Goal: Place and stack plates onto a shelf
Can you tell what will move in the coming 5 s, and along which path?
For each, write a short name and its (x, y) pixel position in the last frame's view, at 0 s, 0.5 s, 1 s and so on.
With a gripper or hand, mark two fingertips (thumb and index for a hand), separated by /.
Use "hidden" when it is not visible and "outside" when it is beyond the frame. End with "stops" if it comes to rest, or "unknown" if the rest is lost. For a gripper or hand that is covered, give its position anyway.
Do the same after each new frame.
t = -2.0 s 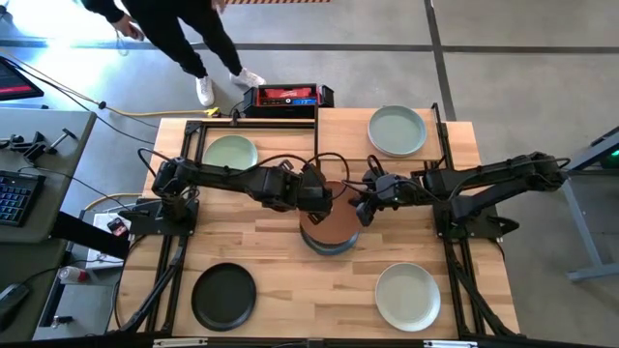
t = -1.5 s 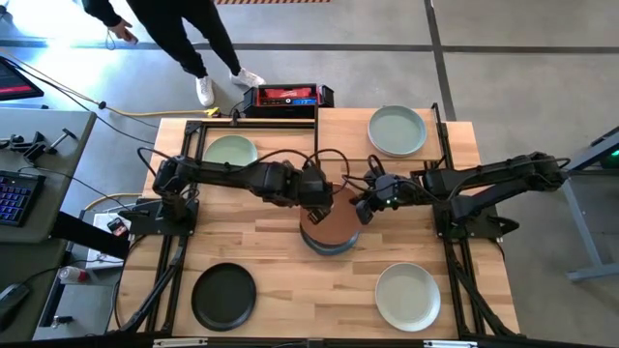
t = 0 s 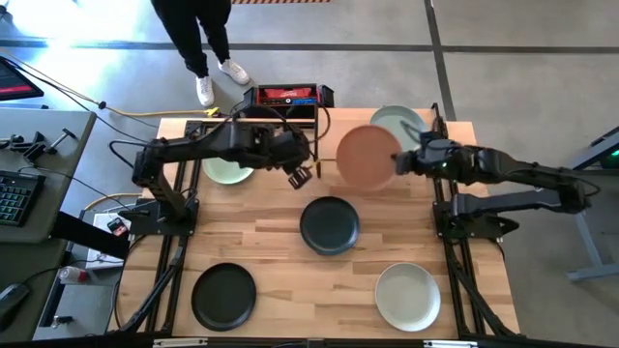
pink plate: (368, 157) (388, 133) (394, 127) (400, 124) (403, 122) (399, 124) stops
robot's left gripper: (295, 151)/(299, 157) (261, 119)/(266, 125) (221, 106)/(227, 112) (197, 101)/(203, 106) (190, 95)/(197, 100) stops
robot's right gripper: (393, 156)/(393, 156) (411, 139)/(412, 139) (414, 137)/(414, 137) (420, 137)/(420, 137) (415, 139)/(415, 140) (412, 141)/(412, 141) (411, 138)/(412, 143) (411, 138)/(412, 143) (409, 141)/(410, 147) stops

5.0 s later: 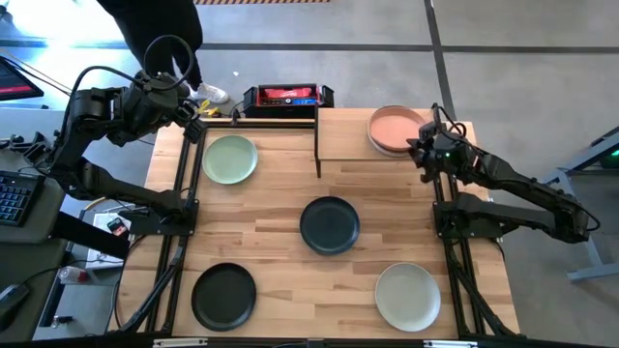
robot's right gripper: (407, 140)/(407, 147) (400, 140)/(400, 145) (397, 143)/(396, 148) (399, 137)/(398, 143) (396, 139)/(395, 144) (398, 137)/(398, 141) (393, 138)/(394, 143) (376, 140)/(377, 143) (376, 138)/(378, 142) (383, 139)/(385, 143) (392, 134)/(393, 138)

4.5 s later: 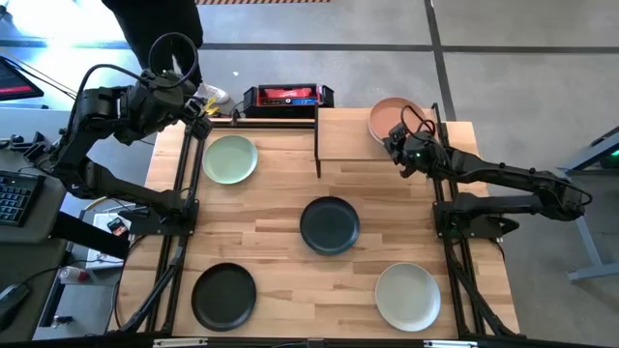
hand on the left: outside outside (100, 5)/(112, 22) (108, 1)/(120, 8) (100, 1)/(110, 6) (99, 1)/(108, 6) (102, 1)/(111, 5) (104, 1)/(113, 6) stops
hand on the right: outside outside (122, 5)/(115, 21) (130, 1)/(123, 8) outside outside outside outside outside outside (133, 1)/(124, 6)
robot's left gripper: (196, 92)/(203, 98) (197, 93)/(204, 99) (215, 113)/(221, 118) (224, 142)/(229, 147) (236, 160)/(242, 164) (236, 171)/(241, 174) (236, 178)/(241, 182) (235, 181)/(239, 185) (236, 184)/(239, 187) (238, 190)/(238, 190) (242, 187)/(242, 187)
robot's right gripper: (383, 139)/(385, 143) (392, 134)/(393, 138) (374, 142)/(375, 144) (373, 146)/(374, 147) (369, 156)/(371, 156) (370, 164)/(371, 163) stops

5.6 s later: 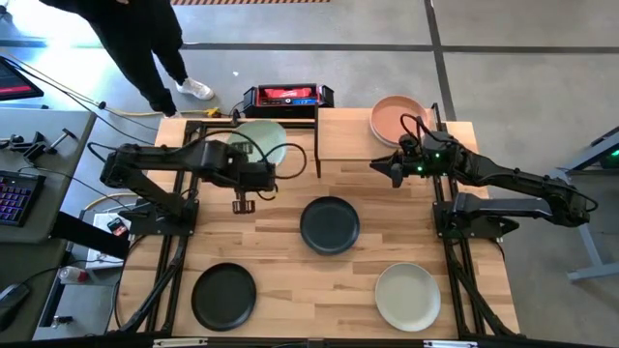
light green plate: (256, 148) (274, 141) (286, 137) (296, 133) (299, 132) (300, 131) (302, 132) (303, 132) (315, 119) (333, 116) (344, 123)
hand on the left: outside (80, 41)/(76, 50) (60, 62)/(57, 71) (44, 85)/(44, 93) (76, 144)/(77, 153) (111, 205)/(110, 215) (118, 225)/(117, 235) (114, 225)/(114, 235) (115, 224)/(118, 235) stops
hand on the right: (127, 1)/(121, 3) (122, 1)/(113, 5) (105, 22)/(100, 37) (98, 49)/(98, 70) (105, 93)/(111, 109) (99, 117)/(106, 130) outside outside (98, 124)/(105, 133) stops
robot's left gripper: (253, 179)/(253, 179) (259, 171)/(259, 171) (266, 158)/(266, 158) (274, 157)/(274, 157) (275, 154)/(275, 154) (277, 153)/(277, 153) (280, 154)/(279, 155) (283, 155)/(281, 161) (282, 156)/(282, 166) (281, 160)/(285, 170) (281, 162)/(285, 171)
robot's right gripper: (370, 164)/(372, 162) (372, 140)/(373, 137) (376, 119)/(379, 113) (347, 120)/(353, 114) (332, 127)/(337, 122) (331, 127)/(333, 124) (332, 125)/(332, 125) (334, 125)/(334, 125) (343, 110)/(343, 110) (368, 105)/(368, 105) (370, 113)/(370, 113)

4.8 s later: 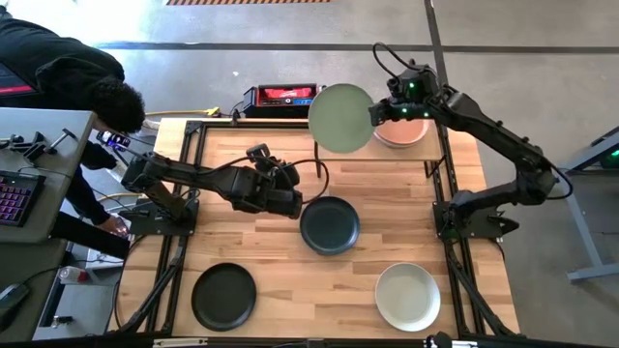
light green plate: (342, 118) (345, 130) (344, 137) (347, 137) (349, 135) (350, 129) stops
hand on the right: (98, 124)/(105, 133) (98, 124)/(105, 133) (98, 124)/(105, 133) (98, 123)/(106, 133) (99, 123)/(107, 132) (100, 122)/(108, 132) (103, 117)/(111, 127) (110, 106)/(117, 116) (116, 96)/(124, 105) (120, 89)/(128, 99) outside
robot's right gripper: (370, 108)/(370, 108) (370, 123)/(370, 123) (368, 129)/(368, 129) (370, 130)/(370, 130) (376, 129)/(376, 129) (376, 122)/(376, 122) (375, 120)/(375, 120) (374, 119)/(376, 119) (372, 119)/(376, 118) (381, 123)/(384, 123) (387, 116)/(390, 115)

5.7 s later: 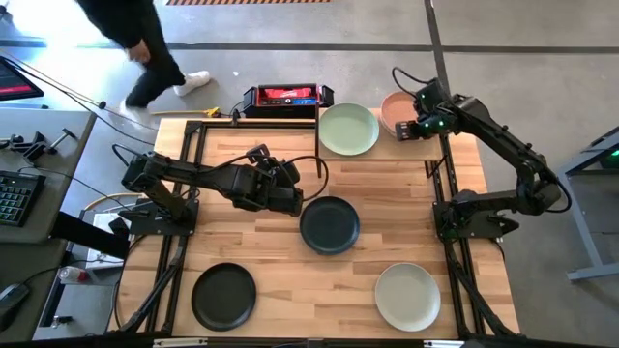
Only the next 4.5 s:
hand on the left: (148, 53)/(143, 62) (203, 41)/(195, 46) (247, 32)/(243, 40) outside outside outside outside outside outside outside
robot's left gripper: (281, 163)/(286, 172) (281, 163)/(286, 172) (281, 163)/(286, 172) (286, 163)/(291, 172) (286, 163)/(291, 171) (286, 163)/(291, 171) (286, 163)/(291, 172) (286, 165)/(291, 173) (290, 191)/(296, 198) (292, 205)/(298, 211)
robot's right gripper: (407, 135)/(411, 134) (416, 142)/(420, 141) (409, 134)/(413, 134) (375, 136)/(379, 135) (365, 144)/(369, 143) (367, 142)/(370, 141) (372, 141)/(376, 140) (371, 130)/(375, 129) (375, 147)/(377, 144) (381, 159)/(383, 156)

